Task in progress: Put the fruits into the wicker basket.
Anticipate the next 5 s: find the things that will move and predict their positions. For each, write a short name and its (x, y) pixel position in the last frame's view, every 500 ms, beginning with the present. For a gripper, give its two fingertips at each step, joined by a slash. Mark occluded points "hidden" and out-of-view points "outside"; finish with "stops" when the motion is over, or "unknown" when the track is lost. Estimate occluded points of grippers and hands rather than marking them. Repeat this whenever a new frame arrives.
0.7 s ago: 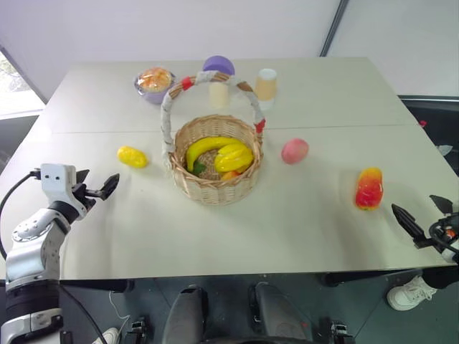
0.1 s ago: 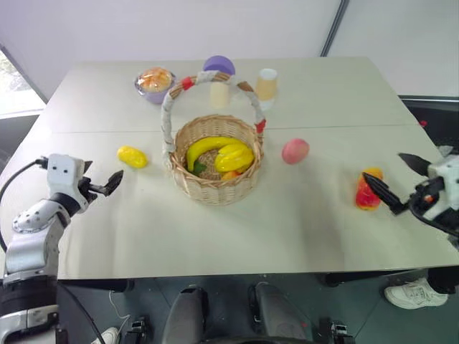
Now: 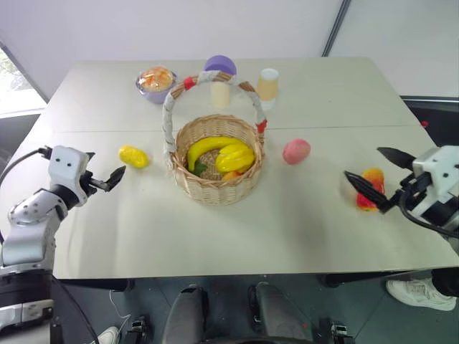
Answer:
small yellow fruit: (133, 157) (133, 157) (133, 157) (131, 145) (162, 151) (206, 168) (205, 166) (205, 166) hidden hidden hidden
pink peach: (295, 151) (295, 151) (295, 151) (295, 151) (295, 151) (295, 151) (295, 151) (301, 157) (277, 156) (233, 150) (189, 143)
left gripper: (95, 153)/(126, 166) (111, 150)/(132, 166) (126, 147)/(137, 166) (125, 138)/(138, 154) (160, 131)/(178, 152) (213, 134)/(231, 162) (216, 148)/(233, 178) (178, 145)/(198, 172) (184, 148)/(203, 176) (219, 154)/(235, 188) (254, 161)/(267, 199)
right gripper: (344, 171)/(377, 148) (295, 188)/(320, 157) (246, 206)/(263, 165) (243, 201)/(256, 159) (262, 179)/(280, 146) (282, 154)/(307, 136) (285, 147)/(308, 140) (291, 160)/(310, 145) (309, 166)/(331, 150) (336, 167)/(365, 156) (363, 168)/(399, 162)

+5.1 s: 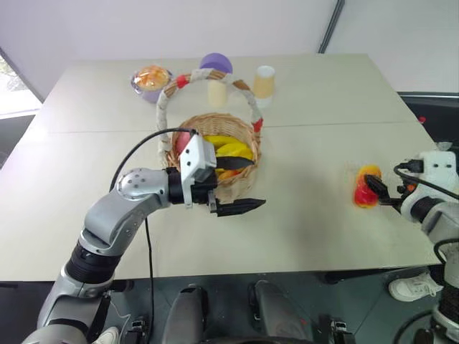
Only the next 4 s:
small yellow fruit: hidden (205, 166) (202, 166) (203, 166) (204, 164) (205, 162) (246, 154) (312, 140) (340, 135)
pink peach: (189, 143) (189, 143) (189, 143) (192, 142) (191, 143) (191, 143) (241, 137) (322, 127) (357, 125)
red-yellow mango: (369, 188) (369, 186) (303, 157) (232, 146) (204, 161) (199, 167) (241, 151) (309, 126) (339, 116)
wicker basket: (215, 152) (215, 152) (215, 152) (215, 152) (215, 152) (215, 152) (259, 144) (332, 130) (363, 125)
left gripper: (255, 163)/(266, 201) (249, 166)/(261, 204) (198, 155)/(214, 186) (159, 149)/(180, 176) (162, 147)/(184, 173) (172, 143)/(194, 169) (182, 142)/(202, 168) (192, 140)/(211, 166) (194, 140)/(214, 166)
right gripper: (364, 174)/(397, 167) (358, 182)/(381, 170) (291, 166)/(311, 146) (220, 150)/(240, 123) (231, 156)/(250, 125) (246, 140)/(263, 123) (290, 123)/(304, 119) (367, 119)/(380, 118) (394, 116)/(415, 118)

